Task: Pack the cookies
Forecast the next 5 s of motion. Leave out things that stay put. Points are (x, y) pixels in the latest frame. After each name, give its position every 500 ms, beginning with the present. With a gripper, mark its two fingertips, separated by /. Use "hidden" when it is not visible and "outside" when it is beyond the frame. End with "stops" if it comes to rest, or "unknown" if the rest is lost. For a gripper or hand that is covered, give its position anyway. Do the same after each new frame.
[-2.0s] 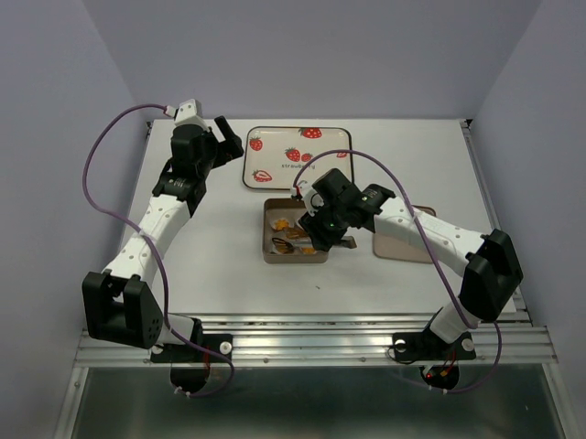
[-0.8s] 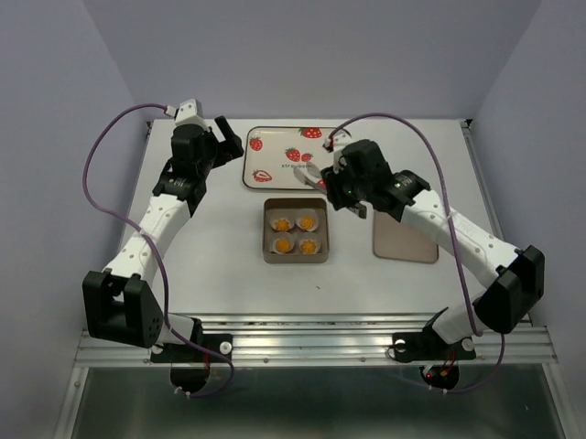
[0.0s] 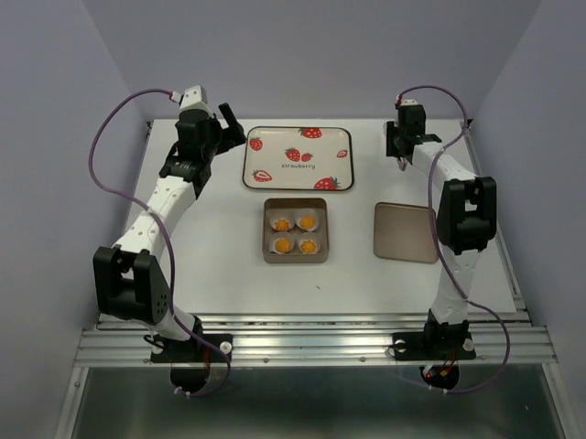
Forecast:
metal tongs: (396, 146) (386, 155) stops
brown square tin lid: (406, 232) (406, 232) (406, 232) (406, 232) (406, 232) (406, 232) (408, 232) (405, 230) (399, 224) (391, 226) (385, 213)
robot's left gripper: (212, 137)/(241, 127) (211, 140)/(239, 130) (210, 140)/(238, 130) (209, 137)/(238, 127) (214, 137)/(243, 129) (217, 137)/(246, 130) (220, 141)/(248, 135) (222, 133)/(250, 128) (226, 133)/(254, 129) (230, 130)/(258, 127) (240, 131)/(267, 130)
robot's right gripper: (393, 149)/(404, 149) (384, 161)/(396, 160) (376, 160)/(401, 159) (382, 148)/(410, 149) (411, 184)/(441, 194) (428, 233)/(452, 247) (429, 238)/(445, 247) (431, 238)/(438, 242) (426, 239)/(428, 240) (419, 244)/(419, 244) (417, 233)/(417, 233)

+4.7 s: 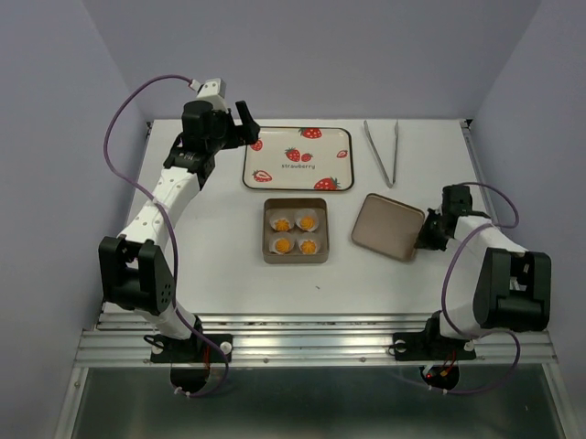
brown square tin lid: (388, 227) (384, 203) (366, 167) (353, 167) (346, 169) (339, 169) (327, 156) (316, 155) (314, 155) (314, 157) (313, 161)
robot's left gripper: (230, 130)/(258, 127) (256, 133)/(282, 134) (309, 153)/(326, 162) (315, 155)/(331, 161) (322, 158)/(325, 158) (317, 156)/(319, 156) (304, 148)/(306, 146) (293, 151)/(295, 148) (290, 153)/(292, 150) (291, 154)/(293, 150) (285, 162)/(299, 136)
robot's right gripper: (415, 245)/(415, 245) (414, 220)/(414, 220) (398, 180)/(398, 180) (381, 175)/(381, 175) (375, 175)/(375, 175) (365, 172)/(381, 167) (350, 174)/(368, 141) (330, 209)/(333, 173) (319, 196)/(322, 169) (318, 177)/(319, 170) (316, 176)/(317, 173)

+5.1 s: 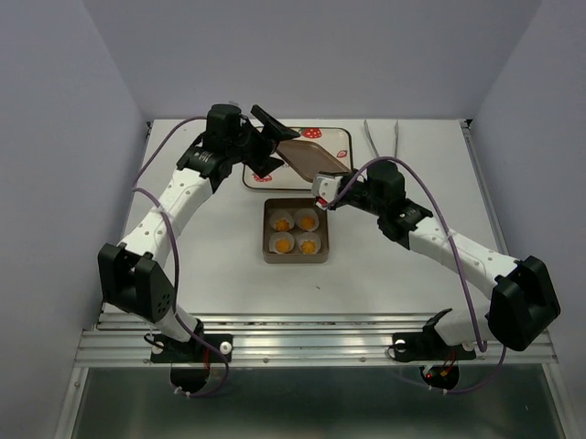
brown square tin lid: (313, 162) (315, 151) (334, 169) (333, 204) (340, 221) (342, 226) (340, 230) (338, 232) (334, 223) (328, 226) (322, 227)
robot's left gripper: (283, 160)/(298, 134) (255, 136)/(277, 119) (238, 161)/(263, 150) (246, 169)/(270, 161) (251, 177)/(275, 170) (253, 180)/(276, 173) (253, 181)/(276, 174) (255, 185)/(278, 179) (257, 191)/(280, 185) (257, 193)/(280, 187) (258, 196)/(281, 190)
robot's right gripper: (316, 176)/(317, 174) (323, 160)/(325, 158) (342, 165)/(343, 165) (344, 198)/(345, 198) (355, 216)/(356, 217) (359, 218)/(359, 219) (358, 221)/(357, 223) (356, 226)/(355, 230) (349, 216)/(350, 218) (343, 219)/(345, 222) (335, 219)/(339, 223)

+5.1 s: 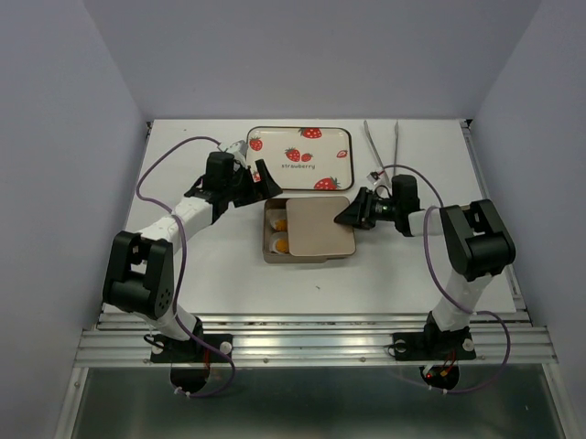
brown square tin lid: (320, 227) (314, 225) (310, 224) (306, 223) (302, 223) (299, 223) (298, 223) stops
robot's left gripper: (259, 196)/(281, 190) (258, 210)/(280, 203) (260, 214)/(282, 207) (262, 216)/(283, 208) (263, 216)/(284, 208) (262, 216)/(283, 208) (262, 216)/(283, 208) (261, 215)/(282, 207) (253, 215)/(276, 206) (266, 188)/(270, 187) (273, 203)/(273, 203)
robot's right gripper: (333, 219)/(338, 223) (329, 218)/(335, 222) (323, 216)/(331, 221) (317, 216)/(329, 221) (312, 217)/(326, 221) (308, 217)/(325, 221) (303, 216)/(326, 219) (299, 216)/(325, 216) (304, 213)/(331, 214) (314, 197)/(329, 196) (315, 210)/(316, 210)

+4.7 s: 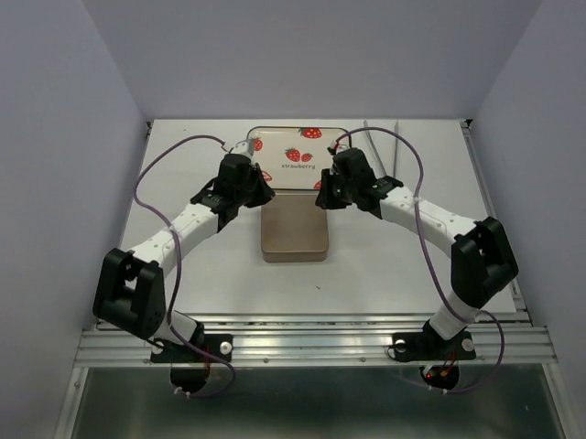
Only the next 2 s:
robot's left gripper: (273, 192)/(273, 192) (271, 207)/(271, 207) (269, 204)/(271, 204) (202, 157)/(232, 141) (185, 180)/(214, 161)
robot's right gripper: (317, 202)/(320, 202) (314, 210)/(316, 210) (313, 208)/(316, 208) (349, 164)/(382, 168) (386, 185)/(419, 196)

